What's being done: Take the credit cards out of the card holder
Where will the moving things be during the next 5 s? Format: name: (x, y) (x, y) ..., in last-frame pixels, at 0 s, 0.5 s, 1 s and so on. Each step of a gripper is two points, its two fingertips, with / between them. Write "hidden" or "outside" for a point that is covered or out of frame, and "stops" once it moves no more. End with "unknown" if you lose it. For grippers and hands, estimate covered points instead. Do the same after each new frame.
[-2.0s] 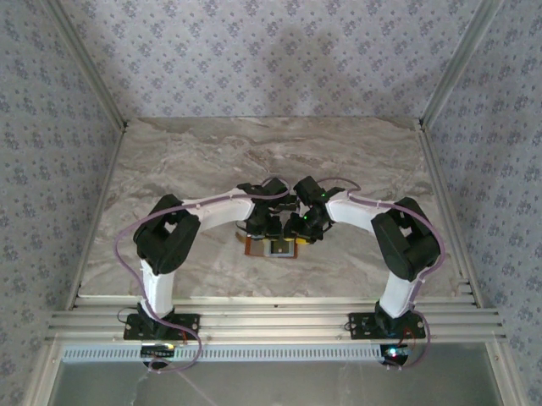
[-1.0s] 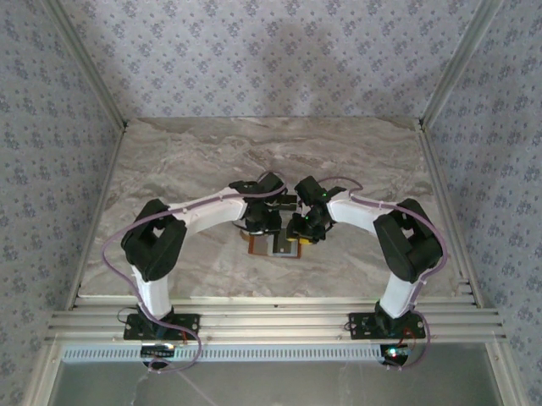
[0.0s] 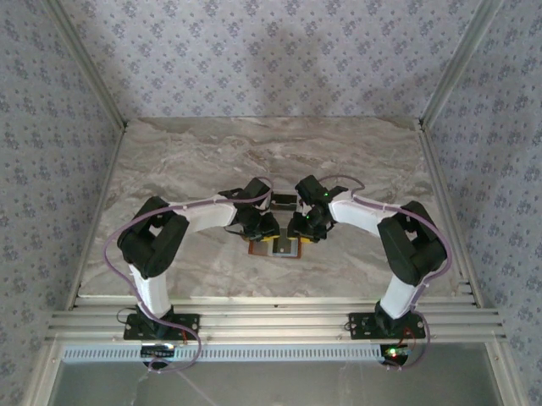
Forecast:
black credit card: (282, 241) (282, 241) (281, 241) (281, 241) (281, 241) (283, 241) (282, 240) (274, 239) (262, 231) (265, 220) (274, 213)
robot's left gripper: (272, 237)/(277, 236) (273, 237)/(278, 236) (273, 238)/(279, 235) (273, 238)/(278, 236) (275, 237)/(277, 236) (276, 237)/(277, 237) (274, 235)/(274, 235) (266, 234)/(266, 234) (257, 225)/(257, 225) (264, 212)/(264, 213) (276, 206)/(276, 206)
robot's right gripper: (292, 237)/(302, 240) (290, 238)/(298, 240) (291, 238)/(296, 240) (291, 238)/(296, 240) (291, 238)/(295, 240) (291, 238)/(296, 240) (289, 237)/(297, 240) (291, 238)/(297, 239) (296, 238)/(302, 240) (311, 228)/(317, 230) (326, 222)/(332, 224)

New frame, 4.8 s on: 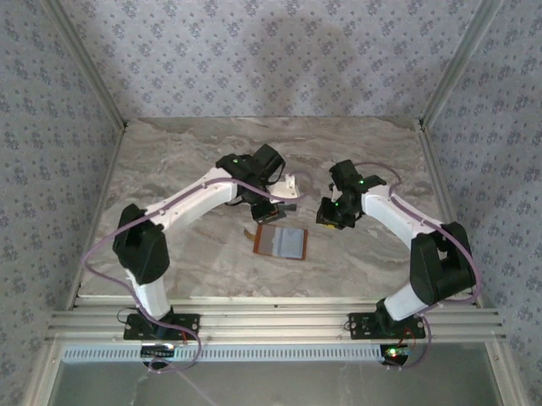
black credit card: (272, 217) (278, 208) (284, 200) (283, 200) (283, 199) (283, 199) (283, 199) hidden hidden hidden hidden
robot's left gripper: (272, 212)/(272, 212) (285, 195)/(285, 195) (287, 194)/(287, 194) (285, 194)/(285, 197) (289, 185)/(289, 192) (288, 185)/(292, 190) (280, 199)/(285, 199) (290, 224)/(297, 224) (297, 238)/(303, 237) (299, 245)/(306, 244) (295, 245)/(302, 244)
robot's right gripper: (320, 223)/(326, 225) (330, 226)/(336, 228) (333, 228)/(339, 231) (333, 229)/(339, 231) (332, 227)/(338, 230) (325, 229)/(332, 231) stops

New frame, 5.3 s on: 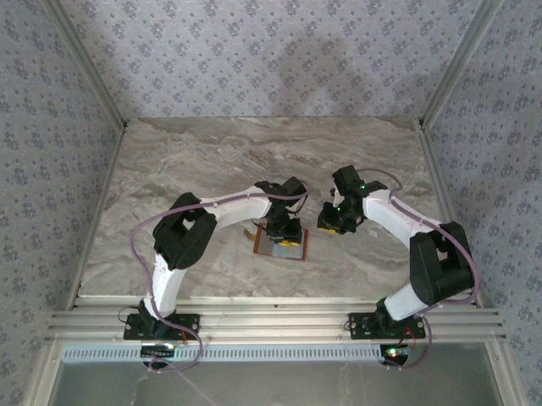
brown leather card holder: (280, 242) (278, 242) (271, 240) (267, 239) (267, 239) (267, 240) (268, 240) stops
robot's left gripper: (289, 244)/(295, 244) (276, 242)/(283, 243) (264, 239)/(272, 240) (252, 234)/(260, 236) (243, 242)/(251, 244) (243, 238)/(250, 239) (268, 232)/(272, 232) (266, 238)/(267, 238) (268, 236)/(270, 235) stops
robot's right gripper: (321, 227)/(327, 230) (317, 227)/(323, 229) (310, 228)/(318, 230) (298, 232)/(307, 234) (287, 233)/(296, 235) (282, 236)/(291, 238) (284, 236)/(291, 238) (288, 235)/(295, 237) stops

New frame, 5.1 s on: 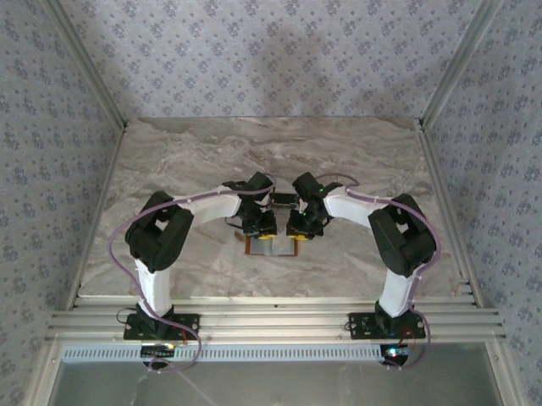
white patterned credit card: (281, 239) (280, 240) (278, 240) (277, 240) (276, 240) (276, 240) (276, 240) (277, 240) (278, 239) (270, 238) (265, 235)
robot's left gripper: (270, 237)/(273, 236) (269, 237)/(274, 237) (263, 239)/(267, 239) (264, 239)/(269, 238) (265, 240)/(270, 239) (266, 240)/(271, 238) (267, 238)/(272, 235) (268, 238)/(271, 237) (270, 237)/(270, 237) (264, 236)/(264, 235) (257, 229)/(257, 229)

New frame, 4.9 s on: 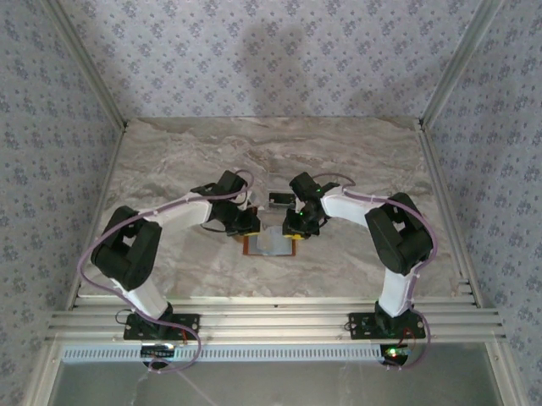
white patterned credit card: (264, 238) (270, 219) (276, 199) (278, 194) (279, 191) (281, 189) stops
robot's left gripper: (259, 232)/(259, 232) (253, 215)/(253, 215) (271, 191)/(272, 191) (289, 181)/(289, 182) (282, 183)/(282, 183) (284, 188)/(284, 188) (289, 175)/(288, 183) (289, 170)/(291, 177) (267, 178)/(272, 179) (278, 207)/(284, 206) (286, 232)/(289, 231)
robot's right gripper: (287, 235)/(293, 237) (292, 233)/(298, 235) (313, 217)/(319, 219) (330, 220)/(337, 223) (336, 221)/(343, 224) (336, 222)/(342, 225) (336, 221)/(342, 224) (322, 220)/(329, 223) (307, 223)/(313, 225) (300, 224)/(306, 226) (300, 228)/(305, 230)

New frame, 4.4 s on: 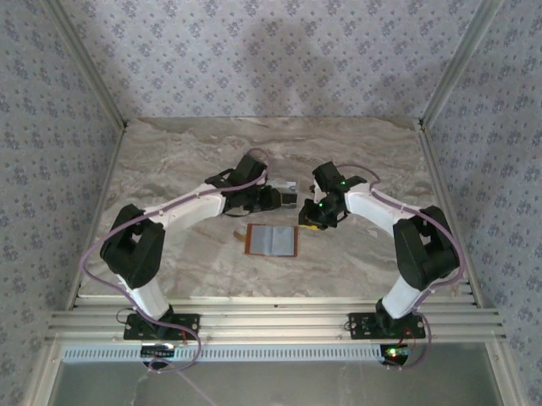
robot's left gripper: (272, 204)/(279, 202) (285, 227)/(288, 226) (287, 245)/(290, 245) (282, 245)/(285, 245) (277, 245)/(280, 244) (261, 243)/(264, 243) (245, 231)/(249, 231) (258, 232)/(262, 232) (239, 228)/(244, 228) (231, 227)/(236, 227) (231, 226)/(236, 226)
robot's right gripper: (301, 225)/(307, 226) (299, 228)/(305, 229) (301, 229)/(306, 231) (297, 230)/(302, 231) (289, 234)/(295, 236) (289, 235)/(294, 237) (288, 235)/(294, 237) (286, 235)/(298, 238) (278, 228)/(290, 229) (263, 233)/(275, 234) (253, 238)/(264, 239)

